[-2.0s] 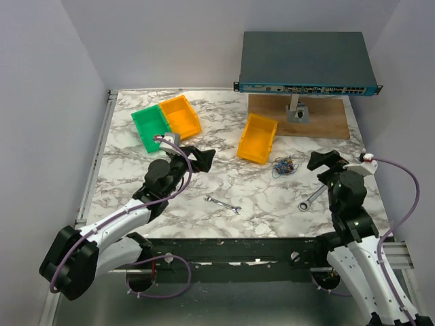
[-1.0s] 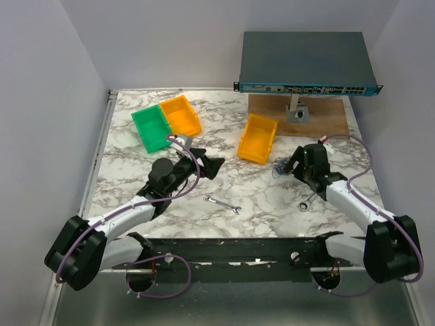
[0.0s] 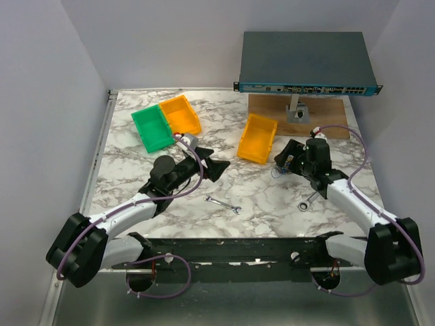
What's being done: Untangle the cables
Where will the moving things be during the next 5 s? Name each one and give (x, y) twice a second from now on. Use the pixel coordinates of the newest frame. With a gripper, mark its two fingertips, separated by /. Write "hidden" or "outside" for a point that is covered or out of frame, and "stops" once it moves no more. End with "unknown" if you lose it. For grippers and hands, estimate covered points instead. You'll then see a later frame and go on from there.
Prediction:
tangle of blue and yellow cables: (283, 166) (277, 166) (256, 164) (238, 161) (229, 164) (232, 166) (235, 162) (230, 173) (231, 172) (226, 162) (199, 161)
thin dark cable: (283, 166) (277, 165) (256, 163) (238, 159) (229, 162) (228, 163) (222, 158) (219, 174) (223, 176) (226, 162) (200, 160)
thin blue cable: (281, 168) (275, 168) (256, 167) (238, 163) (229, 167) (232, 169) (237, 165) (232, 176) (233, 174) (224, 162) (199, 163)
robot's left gripper: (215, 151)/(230, 162) (214, 150)/(229, 161) (214, 150)/(229, 161) (215, 154)/(230, 164) (219, 159)/(224, 162) (214, 156)/(214, 157) (198, 156)/(204, 157) (215, 153)/(229, 158) (227, 163)/(228, 163) (210, 159)/(210, 159) (189, 157)/(190, 157)
robot's right gripper: (276, 158)/(294, 166) (283, 166)/(283, 166) (265, 168)/(265, 168) (244, 166)/(244, 166) (231, 166)/(232, 166) (241, 162)/(241, 162) (245, 162)/(245, 162) (236, 169)/(237, 169) (239, 167)/(239, 166) (250, 158)/(251, 158) (256, 153)/(271, 156)

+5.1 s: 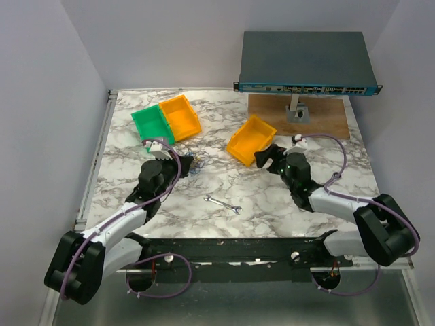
tangle of blue and yellow cables: (193, 161) (210, 166) (222, 170) (232, 173) (233, 174) (236, 166) (233, 159) (230, 162) (229, 168) (227, 172) (226, 172)
thin dark cable: (194, 160) (212, 165) (225, 171) (235, 176) (236, 178) (236, 167) (231, 158) (228, 161) (228, 167) (230, 172) (230, 172)
thin blue cable: (193, 163) (208, 167) (219, 170) (228, 173) (231, 174) (229, 165) (217, 159) (215, 163) (220, 170) (220, 174) (220, 175)
robot's left gripper: (192, 156)/(192, 156) (203, 158)/(203, 158) (212, 160)/(212, 160) (223, 164)/(224, 164) (226, 164)/(226, 164) (213, 156)/(213, 156) (188, 155)/(189, 155) (161, 160)/(161, 160) (185, 157)/(198, 157) (218, 153)/(232, 157) (229, 170)/(229, 170)
robot's right gripper: (256, 153)/(273, 156) (254, 152)/(269, 158) (266, 147)/(282, 154) (242, 167)/(254, 159) (234, 172)/(234, 172) (256, 155)/(256, 155) (287, 153)/(287, 153) (304, 159)/(305, 159) (277, 157)/(278, 157) (271, 158)/(272, 158) (272, 157)/(273, 157)

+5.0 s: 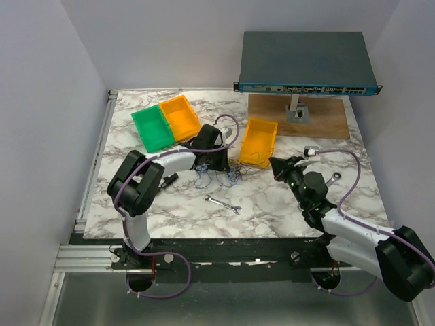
tangle of blue and yellow cables: (226, 172) (208, 166) (215, 165) (233, 168) (243, 164) (246, 165) (242, 171) (239, 172) (233, 172) (229, 172) (234, 174)
thin dark cable: (230, 172) (208, 167) (213, 167) (232, 167) (234, 162) (236, 163) (236, 174) (237, 177) (237, 176) (237, 176) (240, 176)
thin blue cable: (220, 175) (200, 167) (207, 166) (228, 168) (235, 165) (238, 167) (236, 172) (233, 174) (228, 174) (224, 175) (231, 176)
robot's left gripper: (229, 170)/(229, 170) (193, 157)/(193, 157) (213, 156)/(213, 157) (235, 169)/(235, 169) (198, 150)/(198, 150) (192, 153)/(201, 153) (224, 156)/(237, 165) (240, 166)/(241, 167) (215, 158)/(216, 159) (225, 163)/(225, 163) (232, 166)/(232, 166)
robot's right gripper: (272, 157)/(272, 157) (307, 162)/(308, 162) (258, 159)/(275, 159) (233, 175)/(235, 173) (270, 153)/(270, 153) (271, 156)/(272, 156) (255, 160)/(255, 159) (255, 160)/(256, 160) (281, 159)/(282, 160) (249, 165)/(265, 161) (241, 168)/(241, 168)

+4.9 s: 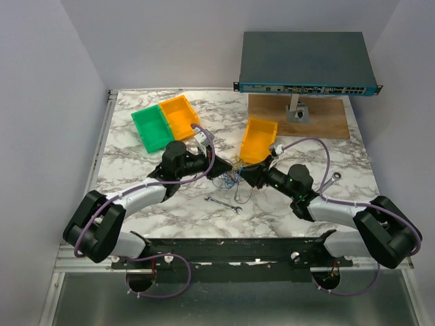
tangle of blue and yellow cables: (232, 177) (240, 165) (239, 166) (238, 171) (242, 180) (244, 186) (248, 186) (246, 187) (245, 187) (261, 188) (267, 188)
thin dark cable: (238, 181) (246, 162) (239, 164) (242, 169) (251, 178) (256, 183) (255, 181) (253, 181) (253, 181) (266, 185) (268, 183)
thin blue cable: (229, 179) (235, 168) (240, 170) (243, 174) (248, 184) (253, 189) (255, 189) (253, 189) (253, 190) (271, 192) (276, 194)
robot's left gripper: (233, 166)/(233, 166) (200, 151)/(201, 151) (172, 158)/(173, 157) (160, 154)/(160, 153) (147, 163)/(148, 163) (187, 163)/(205, 168) (234, 167)/(244, 179) (251, 156)/(257, 164) (259, 164)/(259, 164) (213, 153)/(213, 153) (227, 168)/(239, 177)
robot's right gripper: (239, 171)/(241, 168) (286, 154)/(286, 154) (303, 162)/(303, 162) (314, 162)/(315, 162) (324, 171)/(325, 171) (291, 160)/(291, 160) (270, 155)/(271, 155) (268, 157)/(268, 157) (272, 157)/(272, 157) (322, 170)/(324, 173) (305, 167)/(305, 167)

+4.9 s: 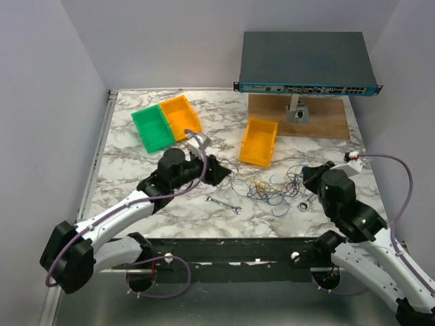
tangle of blue and yellow cables: (266, 188) (268, 189) (268, 189) (260, 197) (251, 203) (243, 203) stops
thin dark cable: (268, 183) (268, 183) (268, 183) (264, 189) (256, 192) (242, 179) (231, 148) (225, 138) (205, 123) (182, 110) (177, 111)
thin blue cable: (276, 194) (277, 194) (277, 194) (268, 201) (259, 206) stops
robot's left gripper: (220, 163)/(231, 170) (257, 186)/(266, 200) (255, 191)/(263, 205) (256, 190)/(256, 190) (246, 184)/(247, 184) (250, 163)/(251, 163) (243, 121)/(243, 121) (238, 117)/(238, 117) (216, 96)/(216, 96) (187, 56)/(187, 56) (180, 75)/(180, 75)
robot's right gripper: (306, 168)/(306, 168) (308, 164)/(308, 165) (310, 164)/(310, 165) (312, 168)/(314, 169) (273, 176)/(291, 180) (250, 187)/(267, 185) (252, 186)/(268, 186) (250, 185)/(262, 178) (255, 180)/(268, 173) (257, 166)/(272, 160) (255, 164)/(271, 158)

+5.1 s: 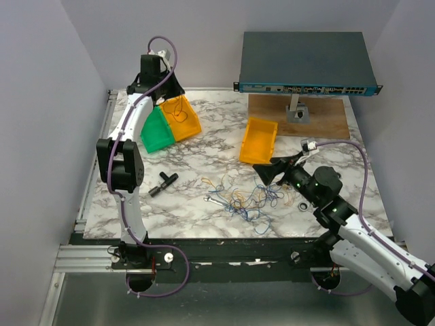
tangle of blue and yellow cables: (242, 203) (242, 203) (242, 203) (242, 203) (242, 203) (242, 203) (242, 203) (241, 201) (239, 198) (241, 195) (248, 196)
thin blue cable: (258, 206) (258, 206) (258, 206) (258, 206) (258, 206) (258, 206) (258, 206) (259, 198) (261, 187) (257, 167) (243, 149)
robot's left gripper: (183, 91)/(183, 91) (185, 103)/(185, 103) (181, 105)/(186, 103) (169, 116)/(188, 110) (207, 159)/(227, 164) (252, 180)/(262, 190) (260, 186)/(265, 192) (260, 187)/(260, 187) (270, 169)/(270, 169) (248, 121)/(249, 121) (195, 91)/(195, 91)
robot's right gripper: (254, 164)/(270, 158) (256, 164)/(272, 158) (257, 167)/(273, 161) (258, 172)/(277, 174) (276, 179)/(296, 188) (280, 179)/(298, 190) (282, 178)/(299, 189) (276, 183)/(293, 192) (264, 185)/(280, 192) (276, 192)/(284, 197) (282, 190)/(294, 201)

